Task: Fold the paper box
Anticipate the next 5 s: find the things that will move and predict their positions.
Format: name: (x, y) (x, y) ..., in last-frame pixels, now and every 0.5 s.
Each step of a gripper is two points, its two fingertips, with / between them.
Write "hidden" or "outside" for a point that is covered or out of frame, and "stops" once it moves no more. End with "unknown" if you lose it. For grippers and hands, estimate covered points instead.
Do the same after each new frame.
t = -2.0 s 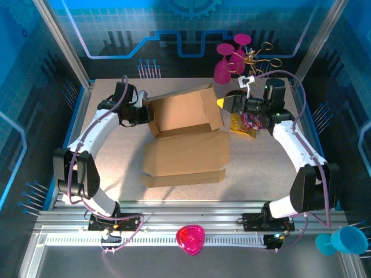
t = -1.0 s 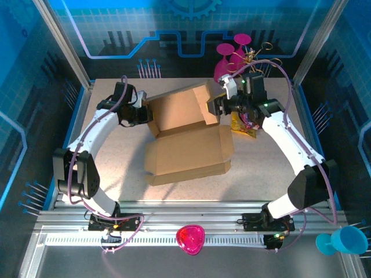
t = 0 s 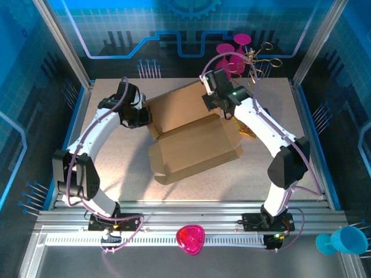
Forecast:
brown cardboard box: (190, 133) (189, 131) (185, 133) (184, 137) (187, 136) (191, 140) (192, 140) (193, 140) (193, 139) (192, 137) (190, 136)
robot's left gripper: (151, 122)/(151, 121) (149, 122)/(150, 122) (146, 123)/(147, 123) (147, 124)/(148, 124) (145, 126)/(159, 120) (142, 114)/(156, 109) (144, 122)/(156, 117) (149, 149)/(161, 141) (168, 185)/(177, 169) (181, 171)/(181, 171) (179, 166)/(179, 166)
robot's right gripper: (212, 97)/(212, 97) (213, 99)/(213, 99) (211, 102)/(212, 101) (210, 105)/(210, 105) (210, 107)/(210, 107) (209, 107)/(209, 106) (204, 104)/(204, 103) (200, 103)/(200, 103) (201, 105)/(202, 105) (200, 105)/(202, 102) (212, 94)/(231, 94)

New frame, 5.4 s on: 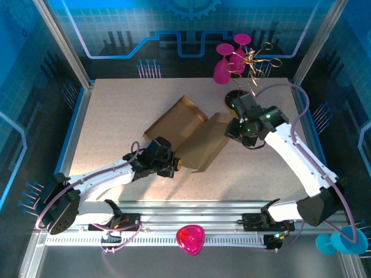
brown cardboard box: (189, 134) (188, 133) (189, 126) (191, 109) (180, 130) (179, 125) (179, 123) (180, 126) (181, 126) (184, 129) (186, 126)
robot's left gripper: (180, 164)/(180, 164) (181, 163)/(181, 163) (179, 165)/(181, 153) (143, 125)/(144, 109) (123, 100)/(128, 90) (125, 106)/(130, 94) (135, 105)/(138, 92) (144, 110)/(146, 98) (150, 112)/(152, 100) (153, 114)/(154, 103) (155, 117)/(156, 109)
robot's right gripper: (230, 134)/(240, 139) (224, 142)/(230, 145) (224, 137)/(225, 137) (216, 100)/(217, 100) (194, 101)/(194, 101) (187, 94)/(187, 94) (183, 96)/(183, 96) (182, 99)/(182, 99) (181, 100)/(181, 100) (182, 103)/(182, 103) (181, 104)/(181, 104)

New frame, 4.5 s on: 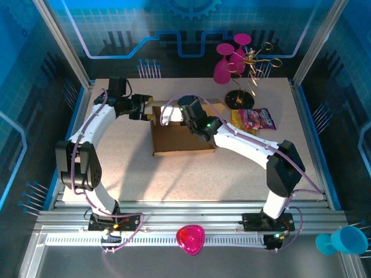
brown cardboard box: (184, 129) (186, 126) (188, 124) (188, 122) (189, 123) (189, 123) (188, 123) (188, 125) (187, 125) (184, 130) (182, 136)
robot's left gripper: (153, 114)/(154, 103) (155, 117)/(156, 109) (156, 116)/(156, 113) (157, 114)/(157, 114) (156, 111)/(156, 111) (154, 112)/(154, 112) (153, 111)/(153, 111) (153, 112)/(154, 112) (153, 112)/(153, 112) (152, 112)/(152, 112) (152, 126)/(154, 123)
robot's right gripper: (182, 103)/(182, 103) (181, 104)/(181, 104) (180, 105)/(180, 105) (181, 107)/(181, 103) (202, 79)/(221, 67) (235, 81)/(247, 86) (223, 95)/(232, 102) (218, 104)/(226, 111) (211, 104)/(217, 111) (210, 108)/(215, 112) (207, 120)/(212, 123)

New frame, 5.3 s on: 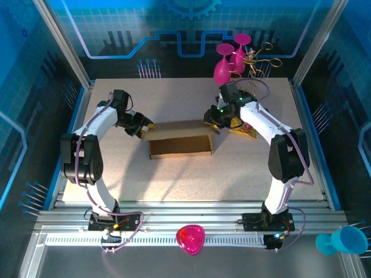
robot's left gripper: (149, 134)/(153, 128) (144, 140)/(149, 135) (144, 150)/(150, 145) (144, 147)/(152, 141) (148, 142)/(153, 137) (150, 143)/(153, 141) (153, 142)/(153, 142) (150, 145)/(150, 145) (149, 145)/(149, 145) (133, 138)/(140, 127) (138, 142)/(141, 124)
robot's right gripper: (205, 122)/(210, 125) (205, 130)/(210, 131) (208, 142)/(214, 143) (209, 139)/(217, 140) (209, 132)/(218, 135) (208, 136)/(216, 140) (206, 135)/(215, 140) (206, 131)/(214, 136) (197, 128)/(201, 132) (199, 126)/(202, 133) (202, 125)/(204, 134)

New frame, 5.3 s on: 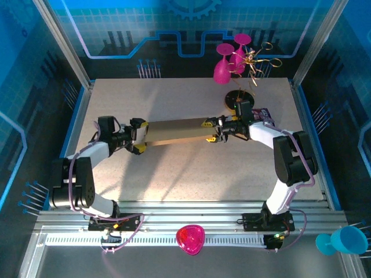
brown cardboard box: (177, 132) (179, 134) (181, 138) (178, 140) (171, 144) stops
robot's left gripper: (147, 144)/(148, 125) (158, 143)/(158, 127) (158, 143)/(158, 134) (154, 149)/(153, 139) (149, 154)/(148, 144) (147, 156)/(147, 146) (147, 156)/(147, 147) (147, 156)/(147, 147) (148, 156)/(147, 147) (148, 156)/(147, 147) (147, 155)/(145, 143)
robot's right gripper: (202, 127)/(204, 136) (202, 129)/(204, 139) (203, 132)/(205, 141) (205, 117)/(212, 134) (217, 116)/(226, 121) (210, 134)/(217, 130) (207, 134)/(212, 131) (208, 133)/(209, 133) (206, 128)/(206, 128) (204, 129)/(204, 129) (205, 132)/(205, 132)

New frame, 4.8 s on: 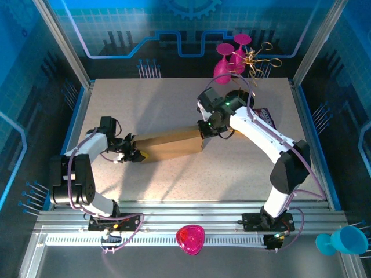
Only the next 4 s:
robot's left gripper: (148, 156)/(147, 147) (142, 161)/(140, 141) (127, 159)/(130, 138) (117, 143)/(128, 137) (119, 137)/(134, 134) (124, 133)/(133, 131) (131, 133)/(134, 132) (134, 135)/(134, 135) (136, 138)/(136, 138)
robot's right gripper: (205, 135)/(205, 134) (202, 124)/(202, 124) (201, 125)/(202, 125) (202, 122)/(202, 122) (199, 121)/(208, 119) (198, 120)/(204, 118) (197, 120)/(201, 118) (200, 121)/(200, 121) (201, 123)/(201, 123)

